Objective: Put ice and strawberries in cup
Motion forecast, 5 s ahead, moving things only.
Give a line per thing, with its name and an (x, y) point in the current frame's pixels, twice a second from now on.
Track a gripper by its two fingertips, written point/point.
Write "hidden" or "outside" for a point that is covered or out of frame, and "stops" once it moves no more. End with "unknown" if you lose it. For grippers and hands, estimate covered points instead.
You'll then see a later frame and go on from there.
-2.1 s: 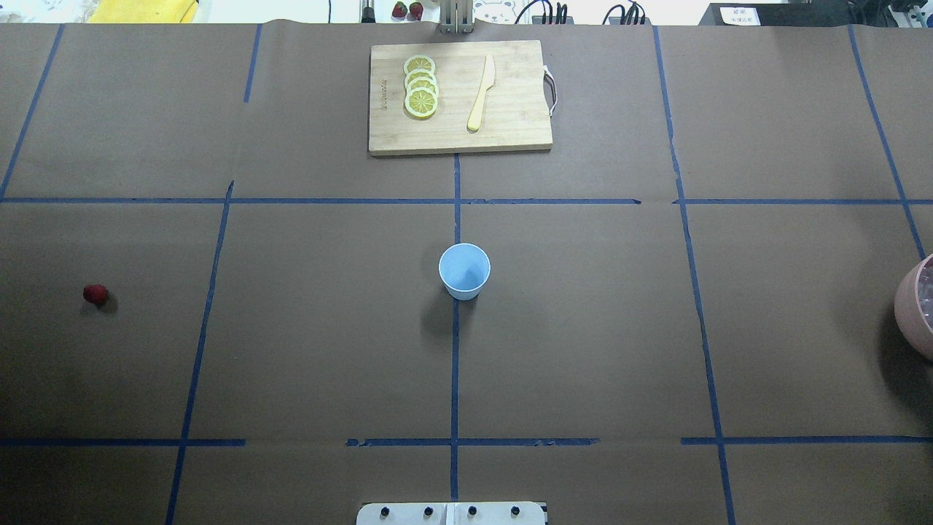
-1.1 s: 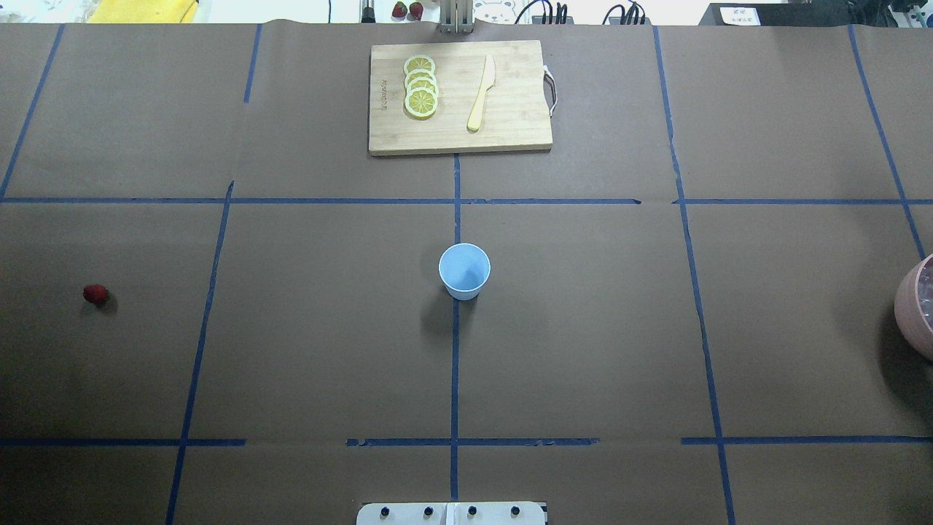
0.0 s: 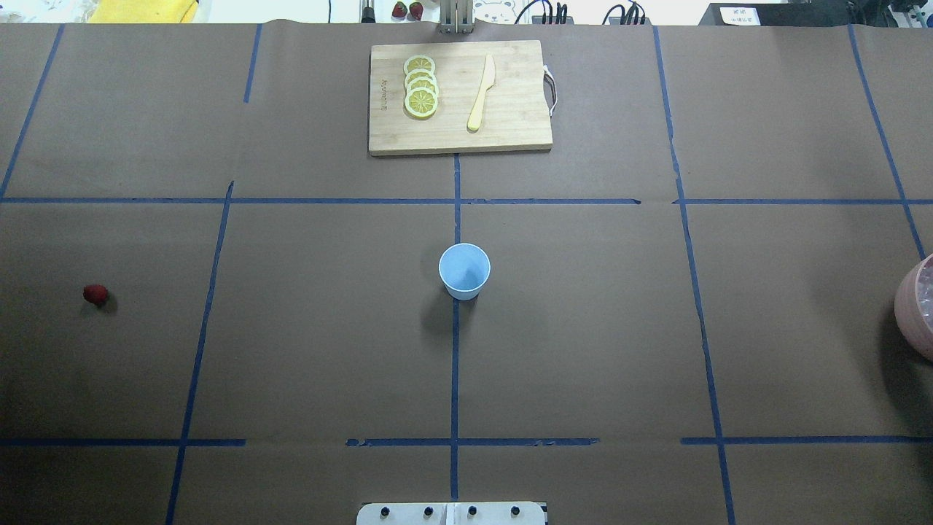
clear ice cube: hidden hidden (809, 150) (690, 167) (579, 214) (498, 250) (470, 261) (461, 267) (461, 270) (461, 271) (458, 277)
robot's right gripper: outside outside (811, 160)/(824, 157) (651, 182)/(665, 182) (553, 228)/(568, 227) (480, 254)/(494, 254) (458, 260)/(472, 260) (454, 267)/(468, 266) (452, 269)/(470, 268) (450, 269)/(471, 268) (455, 244)/(488, 243)

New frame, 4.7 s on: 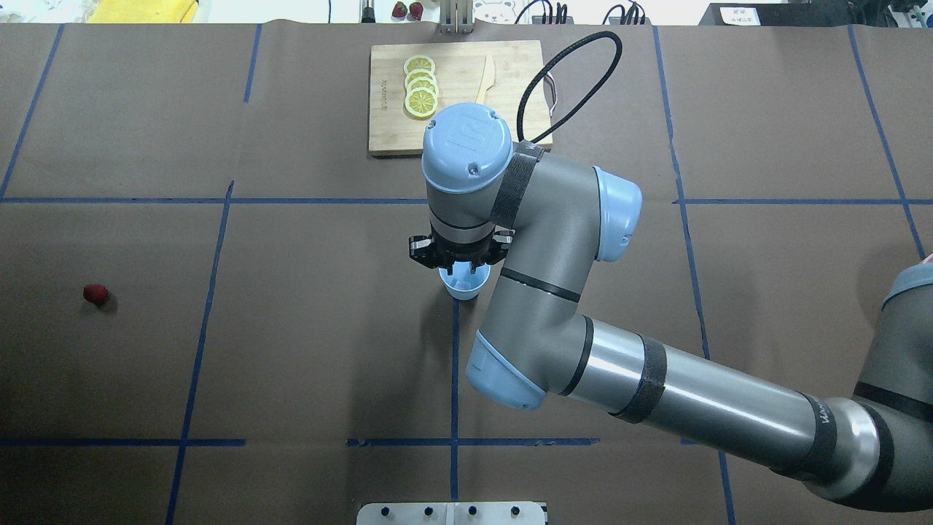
robot's right gripper: (452, 264)/(473, 263) (462, 229)/(507, 228) (506, 214)/(568, 214) (633, 190)/(695, 181) (775, 200)/(833, 182) (877, 243)/(929, 218) outside outside outside outside outside

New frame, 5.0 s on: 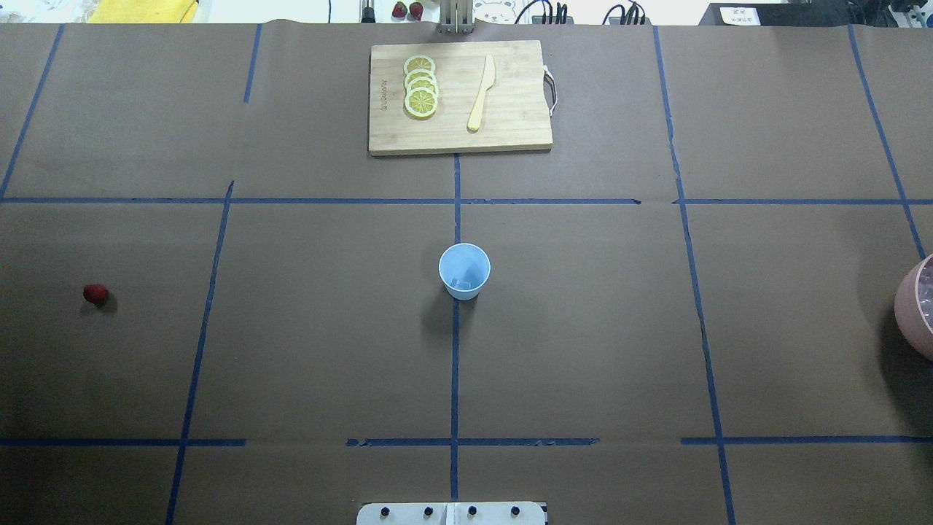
robot's right gripper: outside outside outside outside outside outside outside outside outside outside (879, 212)/(891, 206)

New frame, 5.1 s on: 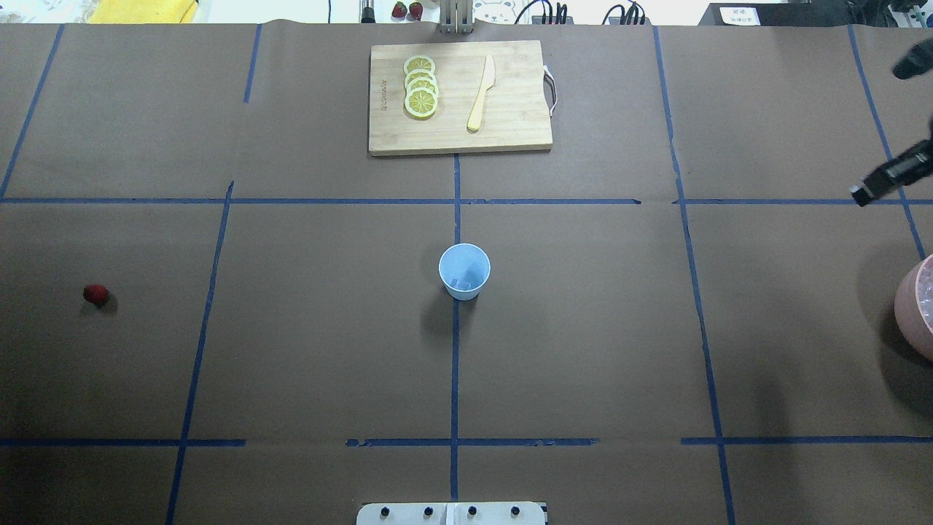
clear ice cube: (857, 191) (712, 163) (605, 193) (503, 229) (475, 247) (464, 258) (462, 263) (464, 270) stops
robot's right gripper: (840, 194)/(852, 189) (681, 169)/(694, 164) (564, 190)/(579, 187) (491, 236)/(505, 233) (467, 254)/(480, 251) (455, 265)/(468, 262) (454, 266)/(468, 262) (448, 266)/(472, 260) (431, 266)/(485, 253) (440, 248)/(500, 235) (527, 218)/(590, 206)

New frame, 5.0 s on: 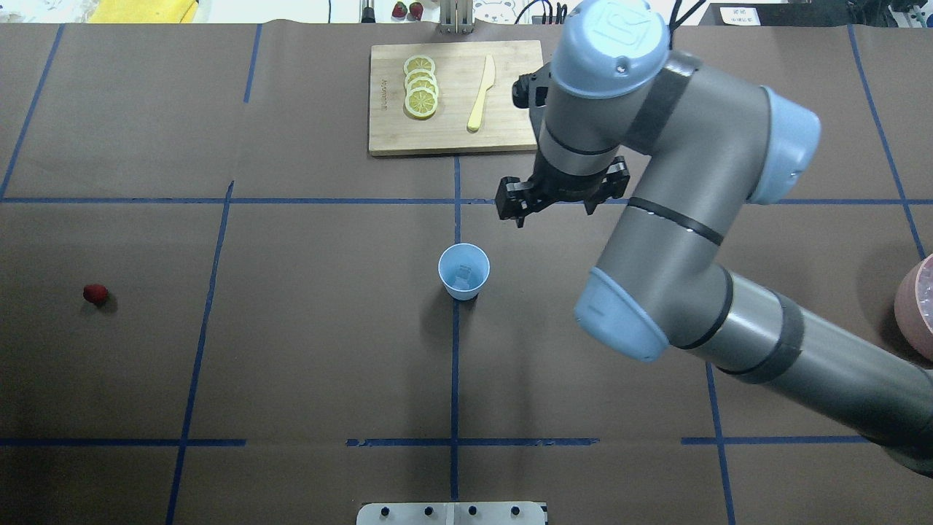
robot's right gripper: (522, 219)/(585, 207) (653, 178)/(717, 164) (809, 185)/(868, 163) (915, 236)/outside outside outside outside outside outside outside outside

